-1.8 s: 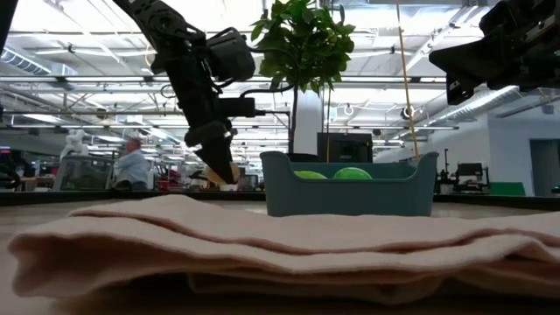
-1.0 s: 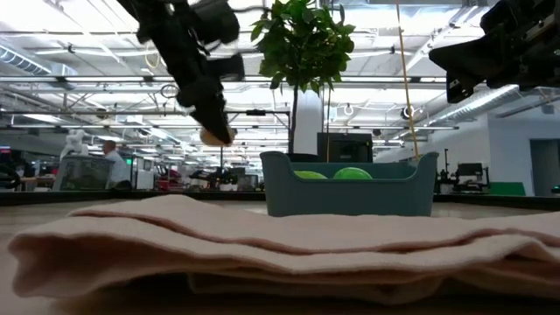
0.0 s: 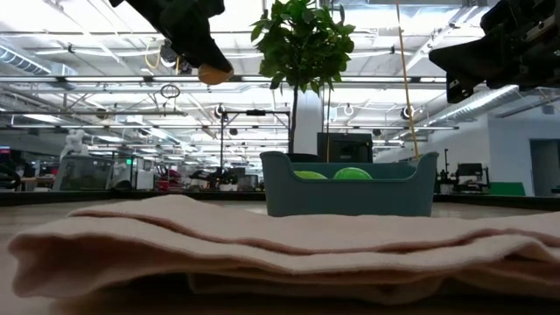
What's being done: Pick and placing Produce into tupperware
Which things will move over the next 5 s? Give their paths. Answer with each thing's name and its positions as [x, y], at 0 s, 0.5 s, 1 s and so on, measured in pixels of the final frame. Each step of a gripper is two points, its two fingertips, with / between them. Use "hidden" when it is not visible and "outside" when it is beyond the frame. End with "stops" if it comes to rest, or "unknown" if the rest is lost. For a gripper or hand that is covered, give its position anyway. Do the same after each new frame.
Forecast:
tan potato: [215, 73] [215, 73] [227, 170] [180, 191] [119, 194] stops
robot's left gripper: [234, 78]/[232, 71] [234, 78]/[232, 71] [248, 57]/[246, 44] [247, 61]/[246, 49] [203, 98]/[198, 87] [145, 107]/[137, 89] [116, 159]/[83, 150] [121, 167]/[103, 158] [154, 159]/[99, 158] [182, 138]/[117, 161] [182, 123]/[127, 153]

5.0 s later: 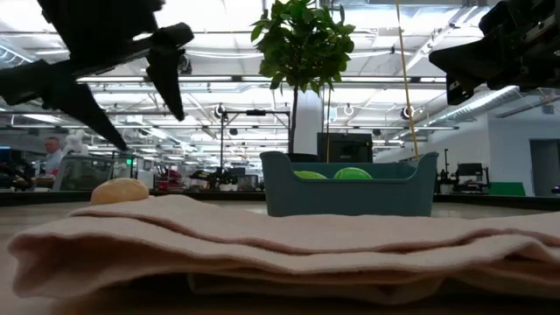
robot's left gripper: [182, 123]/[127, 153] [151, 154]/[121, 162] [159, 142]/[182, 118] [138, 142]/[183, 116] [122, 162]/[165, 146] [126, 179]/[166, 167] [124, 182]/[164, 174] [119, 187]/[159, 181] [112, 214]/[146, 217] [113, 216]/[142, 219] [116, 217]/[132, 219]
robot's right gripper: [432, 66]/[432, 66] [432, 66]/[432, 66] [432, 68]/[432, 68] [434, 81]/[434, 81] [435, 89]/[435, 89] [434, 94]/[434, 94] stops

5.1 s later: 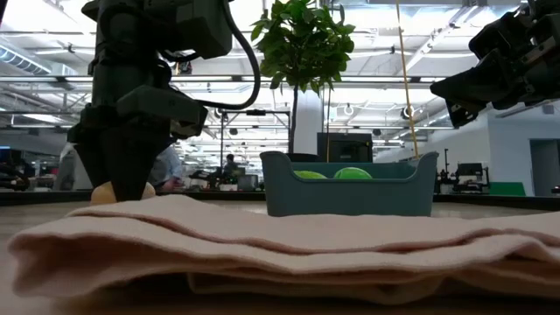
tan potato: [123, 194] [124, 194] [184, 132] [243, 69] [261, 48] [285, 47] [321, 62] [354, 99] [376, 115] [383, 107] [387, 150]
robot's left gripper: [116, 217]/[130, 219] [115, 217]/[129, 217] [165, 181]/[178, 175] [238, 95]/[253, 76] [251, 74]/[265, 53] [275, 66]/[292, 40] [321, 95]/[340, 69] [363, 148]/[384, 125] [371, 133]/[390, 112] [379, 114]/[401, 94] [383, 161]/[407, 150]

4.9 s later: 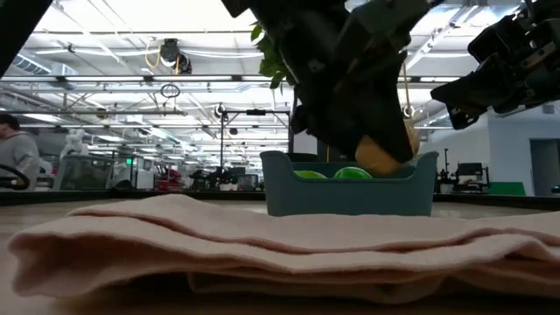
tan potato: [388, 150] [382, 150] [377, 150] [376, 152] [379, 155] [382, 157] [386, 175] [390, 192] stops
robot's left gripper: [383, 163]/[407, 152] [371, 167]/[393, 159] [373, 165]/[388, 163] [375, 174]/[388, 175] [378, 173]/[391, 174] [380, 178]/[392, 173] [379, 181]/[391, 172] [378, 182]/[391, 171] [356, 90]/[365, 74] [278, 144]/[278, 144] [235, 101]/[235, 101]

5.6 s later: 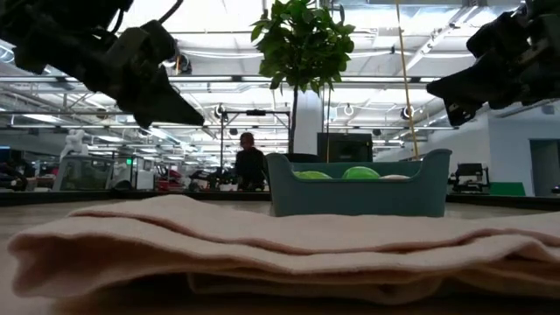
tan potato: [393, 192] [393, 192] [393, 192] [397, 192] [402, 192] [405, 192] [408, 192] [409, 192] [409, 192] [425, 192] [432, 192]
teal plastic container: [358, 185] [358, 185] [358, 185] [362, 185] [367, 185] [369, 185] [372, 185] [373, 185] [373, 185] [390, 185] [396, 185]
light green vegetable: [312, 184] [312, 184] [312, 184] [315, 184] [318, 184] [321, 184] [323, 184] [324, 184] [324, 184] [341, 184] [348, 184]
round green vegetable: [361, 185] [361, 185] [361, 185] [364, 185] [367, 185] [368, 185] [370, 185] [370, 185] [370, 185] [383, 185] [387, 185]
robot's left gripper: [204, 121]/[204, 121] [231, 164]/[231, 164] [264, 167]/[264, 167] [274, 168]/[274, 168] [275, 165]/[275, 165] [275, 157]/[275, 157] [274, 156]/[274, 156] [273, 162]/[273, 162] [273, 172]/[273, 172] [302, 222]/[302, 222] [299, 225]/[299, 225]
robot's right gripper: [432, 94]/[432, 94] [458, 106]/[458, 106] [484, 125]/[484, 125] [481, 144]/[481, 144] [481, 147]/[481, 147] [477, 147]/[477, 147] [482, 149]/[482, 149] [479, 142]/[479, 142] [480, 147]/[480, 147] stops

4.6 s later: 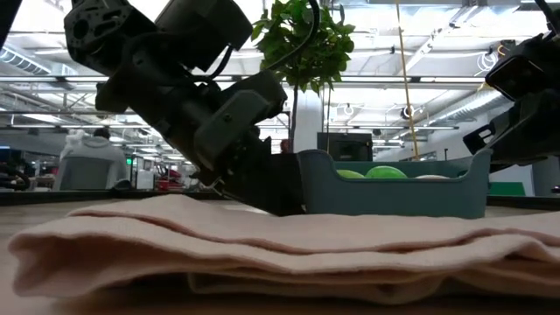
tan potato: [430, 192] [432, 192] [434, 192] [435, 192] [437, 192] [442, 192] stops
teal plastic container: [394, 185] [396, 185] [398, 185] [399, 185] [401, 185] [406, 185] stops
light green vegetable: [346, 184] [349, 184] [351, 184] [352, 184] [354, 184] [359, 184] stops
robot's left gripper: [302, 223]/[302, 223] [302, 223]/[302, 223] [304, 222]/[304, 222] [301, 225]/[301, 225] [314, 208]/[314, 208] [303, 219]/[303, 219] [266, 166]/[266, 166] [262, 76]/[262, 76] [220, 56]/[220, 56] [198, 25]/[198, 25] [173, 28]/[173, 28]
robot's right gripper: [480, 149]/[480, 149] [480, 151]/[480, 151] [480, 151]/[480, 151] [474, 153]/[474, 153] [475, 153]/[475, 153] [475, 153]/[475, 153] [471, 122]/[471, 122] [439, 100]/[439, 100] [434, 69]/[434, 69] [440, 57]/[440, 57] [448, 48]/[448, 48]

